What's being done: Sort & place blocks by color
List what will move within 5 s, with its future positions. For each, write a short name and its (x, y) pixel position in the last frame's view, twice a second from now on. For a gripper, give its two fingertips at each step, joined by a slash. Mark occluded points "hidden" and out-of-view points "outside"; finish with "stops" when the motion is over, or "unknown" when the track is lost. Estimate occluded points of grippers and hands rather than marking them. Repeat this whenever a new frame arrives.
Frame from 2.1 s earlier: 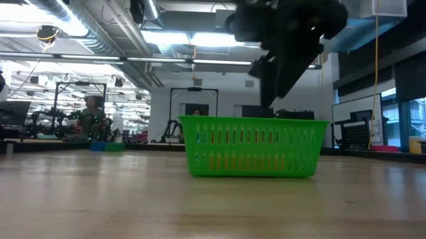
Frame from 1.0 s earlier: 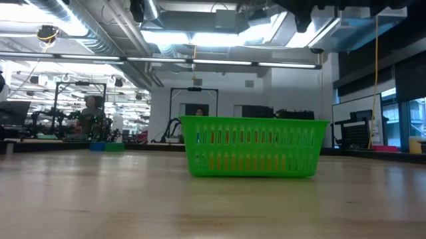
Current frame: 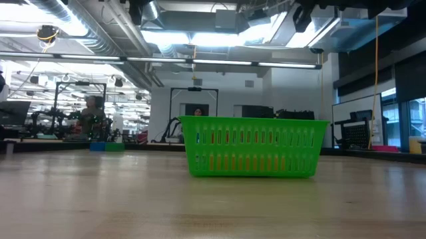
robot's left gripper: outside outside (169, 17)/(172, 1) (98, 61)/(107, 50) outside outside outside outside outside outside (54, 57)/(59, 42)

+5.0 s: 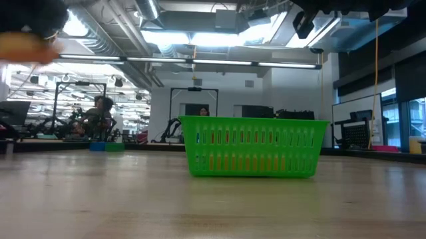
yellow block: (24, 48) hidden hidden hidden (256, 23) (232, 99) (222, 124) (220, 130) (219, 134) stops
robot's left gripper: (54, 57)/(59, 42) outside outside outside (272, 30)/(271, 14) (247, 102)/(244, 96) (240, 131)/(236, 128) (235, 134)/(231, 131) (235, 134)/(230, 130) (236, 134)/(230, 128) (219, 76)/(215, 67)
robot's right gripper: outside outside outside outside outside outside outside (283, 21)/(283, 21) (286, 41)/(286, 41) (285, 41)/(285, 41) (284, 38)/(284, 38)

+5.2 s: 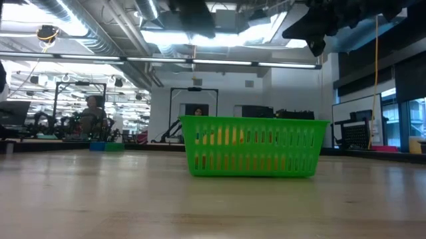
robot's left gripper: (213, 34)/(213, 23) outside (171, 1)/outside outside stops
robot's right gripper: (283, 36)/(283, 36) (279, 23)/(279, 23) (277, 14)/(277, 15) (277, 12)/(277, 13) (277, 12)/(277, 13) (278, 7)/(275, 22) (278, 8)/(276, 26) (315, 40)/(321, 61) outside outside outside

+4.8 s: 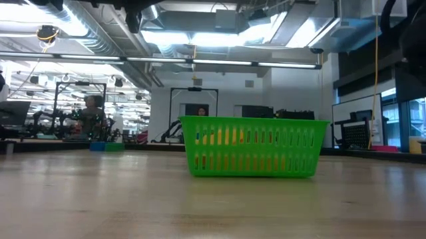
blue block: hidden hidden hidden hidden hidden hidden hidden (247, 8) (247, 8) (238, 10) (235, 9)
robot's left gripper: outside outside outside outside outside outside outside outside (172, 6)/outside (219, 12)/outside (237, 11)/outside
robot's right gripper: outside outside outside outside outside (324, 74)/(327, 91) outside/(244, 12) outside/(241, 5) outside/(241, 5) outside/(231, 9) outside/(231, 3)

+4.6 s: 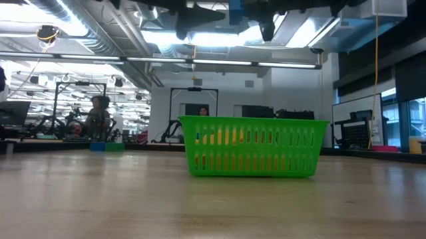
blue block: (236, 11) (235, 8) (235, 8) (236, 18) (236, 27) hidden hidden hidden hidden hidden hidden
robot's left gripper: (226, 14)/outside (237, 10)/outside (237, 8)/outside (232, 4)/outside outside outside stops
robot's right gripper: outside/(231, 8) outside/(231, 3) outside/(231, 2) outside/(231, 2) (234, 12)/(235, 24) (234, 107)/(237, 113) (239, 142)/(243, 145) (241, 144)/(242, 145) (241, 144)/(244, 147) (245, 132)/(245, 135) (258, 62)/(257, 73)

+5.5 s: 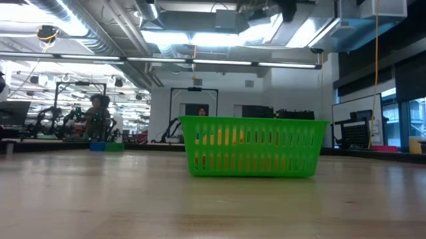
blue block: (98, 146) (98, 146) (98, 146) (98, 146) (98, 146) (98, 146) (98, 146) (98, 146) (97, 146) (105, 131) (124, 92)
robot's left gripper: outside outside outside (121, 78)/(132, 76) (102, 119)/(115, 119) (95, 131)/(112, 131) (92, 137)/(111, 139) (90, 143)/(108, 145) (91, 146)/(107, 148) (97, 145)/(106, 145) (123, 93)/(130, 90)

